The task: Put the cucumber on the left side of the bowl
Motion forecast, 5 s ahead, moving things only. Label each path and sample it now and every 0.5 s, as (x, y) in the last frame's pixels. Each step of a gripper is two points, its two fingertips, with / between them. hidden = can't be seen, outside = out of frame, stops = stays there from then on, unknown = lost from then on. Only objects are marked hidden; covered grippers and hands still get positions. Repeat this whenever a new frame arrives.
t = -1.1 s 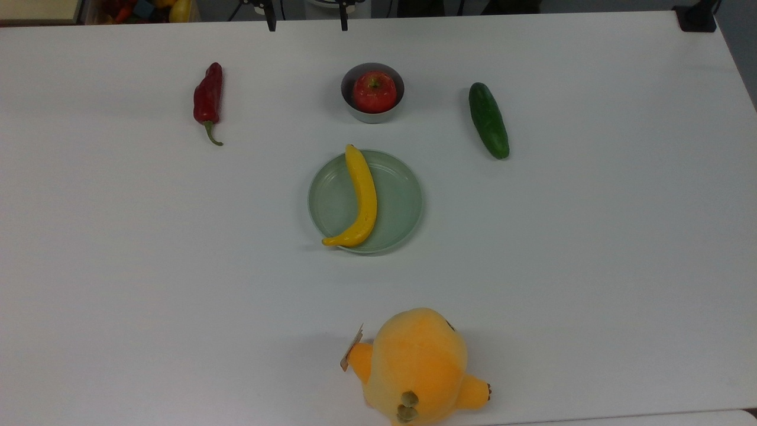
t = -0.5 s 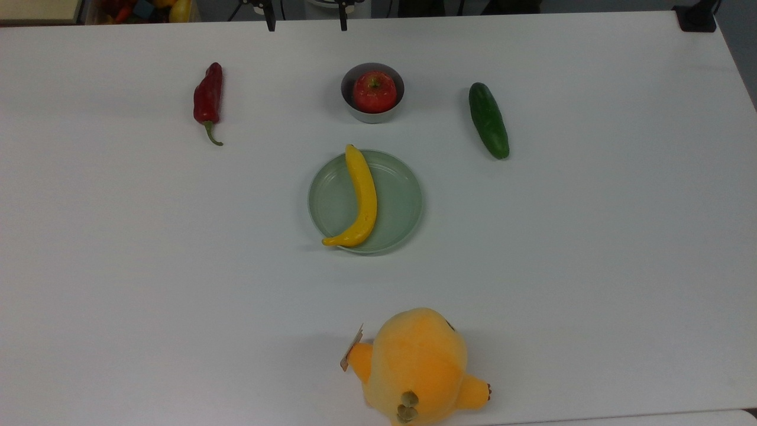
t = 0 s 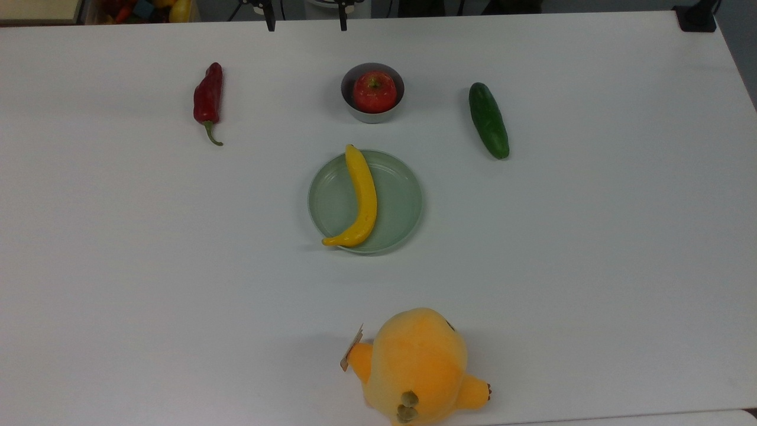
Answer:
black two-finger gripper: (272, 31)/(344, 31) (271, 32)/(343, 32) (271, 34)/(343, 33) (279, 35)/(350, 32) (298, 38)/(367, 30) (345, 33)/(409, 18) (368, 37)/(428, 19) (411, 41)/(466, 20) (450, 83)/(502, 67) (457, 104)/(504, 92) (462, 112)/(494, 107)

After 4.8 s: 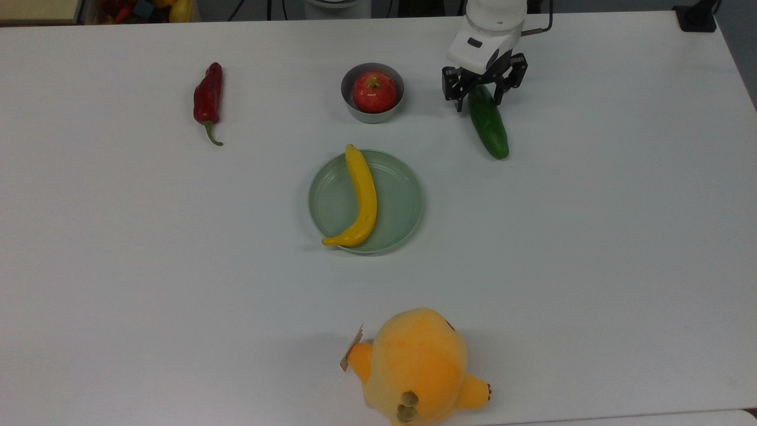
green cucumber: (488, 121) (484, 123) (468, 113) (439, 107) (429, 108) stops
black two-finger gripper: (459, 112)/(497, 105) (465, 111)/(490, 108) (451, 100)/(477, 97) (426, 91)/(451, 92) (412, 90)/(445, 91) (401, 84)/(449, 85) (389, 61)/(446, 66) (343, 33)/(408, 47) (276, 8)/(347, 15) (256, 13)/(330, 3) (268, 19)/(342, 9)

